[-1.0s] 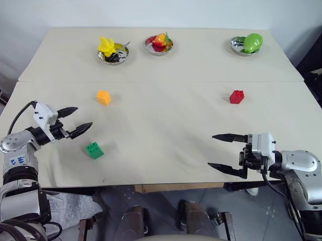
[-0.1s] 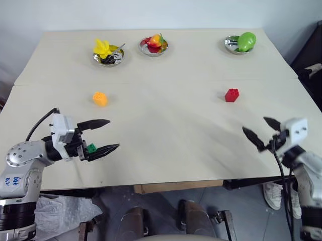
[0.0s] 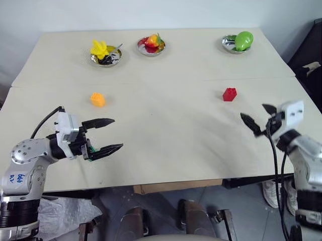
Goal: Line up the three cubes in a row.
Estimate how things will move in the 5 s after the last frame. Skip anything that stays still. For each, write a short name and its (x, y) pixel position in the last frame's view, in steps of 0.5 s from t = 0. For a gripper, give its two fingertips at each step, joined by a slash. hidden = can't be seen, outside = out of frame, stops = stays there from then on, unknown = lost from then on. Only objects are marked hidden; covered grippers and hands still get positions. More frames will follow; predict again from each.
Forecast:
red cube block: (229, 94) (232, 95) (231, 94) (230, 94) (230, 94) (201, 97) (189, 128) (188, 129) (190, 129) (196, 131) (192, 130)
green cube block: (90, 153) (92, 152) (90, 153) (90, 153) (89, 154) (88, 155) (88, 155) (88, 155) (90, 154) (95, 151) (100, 150)
orange cube block: (98, 99) (99, 99) (98, 99) (97, 99) (96, 100) (95, 100) (95, 100) (95, 100) (97, 100) (104, 98) (99, 99)
left gripper: (115, 120)/(123, 145) (121, 125)/(128, 150) (118, 126)/(126, 151) (118, 125)/(126, 150) (118, 124)/(126, 149) (116, 129)/(124, 154) (115, 131)/(123, 155) (105, 120)/(116, 145) (39, 149)/(59, 161) (64, 156)/(81, 169) (100, 143)/(108, 153)
right gripper: (262, 104)/(241, 113) (253, 86)/(231, 90) (243, 90)/(227, 94) (237, 91)/(225, 94) (236, 92)/(224, 96) (204, 94)/(198, 103) (190, 123)/(190, 134) (190, 115)/(192, 136) (190, 120)/(196, 147) (190, 130)/(197, 158) (204, 134)/(207, 161)

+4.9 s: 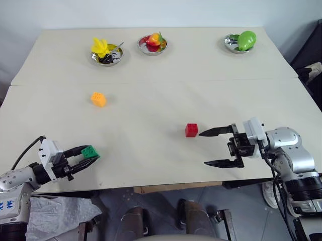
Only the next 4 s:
green cube block: (91, 153) (140, 136) (166, 130) (170, 132) stops
orange cube block: (98, 99) (102, 98) (105, 97) (105, 97) (101, 98) (103, 98) (103, 98) (112, 106) (135, 128)
left gripper: (91, 146)/(99, 156) (140, 130)/(146, 141) (166, 124)/(170, 136) (155, 118)/(159, 137) (82, 117)/(100, 130) (79, 100)/(99, 107) (90, 96)/(104, 99) (108, 102)/(116, 107) (134, 120)/(136, 132)
right gripper: (199, 135)/(204, 163) (223, 130)/(220, 156) (233, 130)/(226, 155) (222, 129)/(216, 153) (204, 112)/(199, 138) (199, 112)/(195, 139) (198, 113)/(193, 140) (202, 117)/(196, 143) (212, 124)/(206, 149)

